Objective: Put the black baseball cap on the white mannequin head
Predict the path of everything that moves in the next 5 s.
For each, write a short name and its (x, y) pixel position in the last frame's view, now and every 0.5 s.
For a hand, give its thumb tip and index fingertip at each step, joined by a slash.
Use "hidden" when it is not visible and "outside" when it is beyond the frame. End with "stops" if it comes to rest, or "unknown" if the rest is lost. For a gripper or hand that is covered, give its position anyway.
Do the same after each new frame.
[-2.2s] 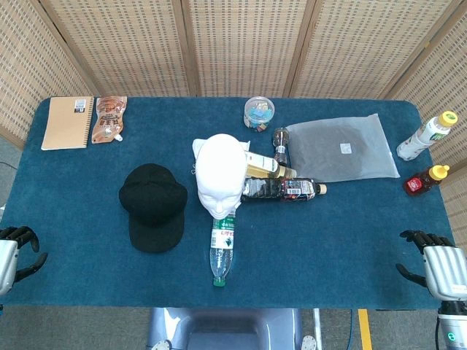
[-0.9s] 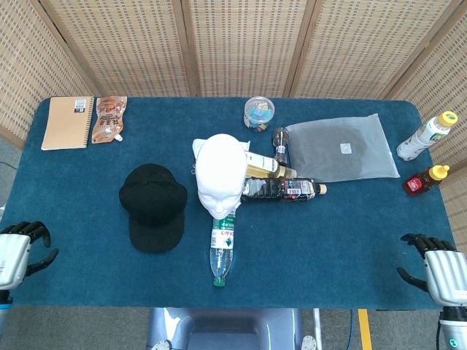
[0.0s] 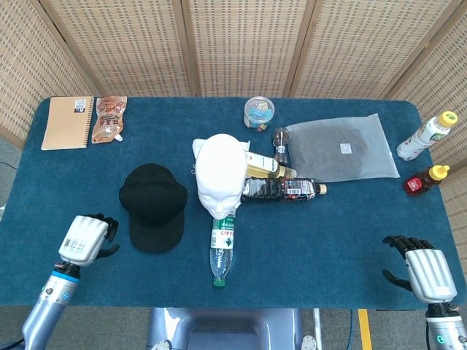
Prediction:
black baseball cap: (153, 206) (153, 206) (153, 206) (153, 206) (153, 202) (154, 183) (156, 165) (157, 158) (157, 156) (154, 150) (154, 132)
left robot hand: (118, 246)/(110, 241) (140, 254)/(136, 243) (153, 257)/(151, 244) (155, 254)/(154, 243) (157, 248)/(157, 237) (156, 225)/(153, 212) (149, 198)/(144, 184) (149, 186)/(147, 172) (152, 180)/(152, 164) (146, 170)/(145, 153) (135, 150)/(133, 135)
right robot hand: (383, 271)/(383, 241) (380, 273)/(379, 243) (385, 275)/(384, 245) (389, 276)/(390, 246) (393, 275)/(394, 245) (396, 274)/(398, 245) (398, 273)/(401, 243) (399, 272)/(402, 242) (399, 271)/(402, 241) (399, 271)/(402, 241) (396, 269)/(399, 240)

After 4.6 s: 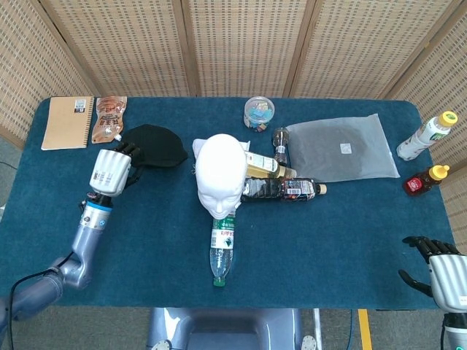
black baseball cap: (153, 147) (155, 127) (188, 117) (219, 114) (218, 136) (218, 154) (217, 164) (217, 171) stops
left robot hand: (142, 166)/(140, 150) (133, 144)/(131, 130) (167, 138)/(168, 123) (198, 139)/(200, 124) (196, 167)/(199, 154) (196, 186)/(200, 174) (196, 196)/(201, 186) (191, 200)/(197, 188) (182, 202)/(190, 184) (145, 210)/(152, 186) (94, 225)/(95, 202)

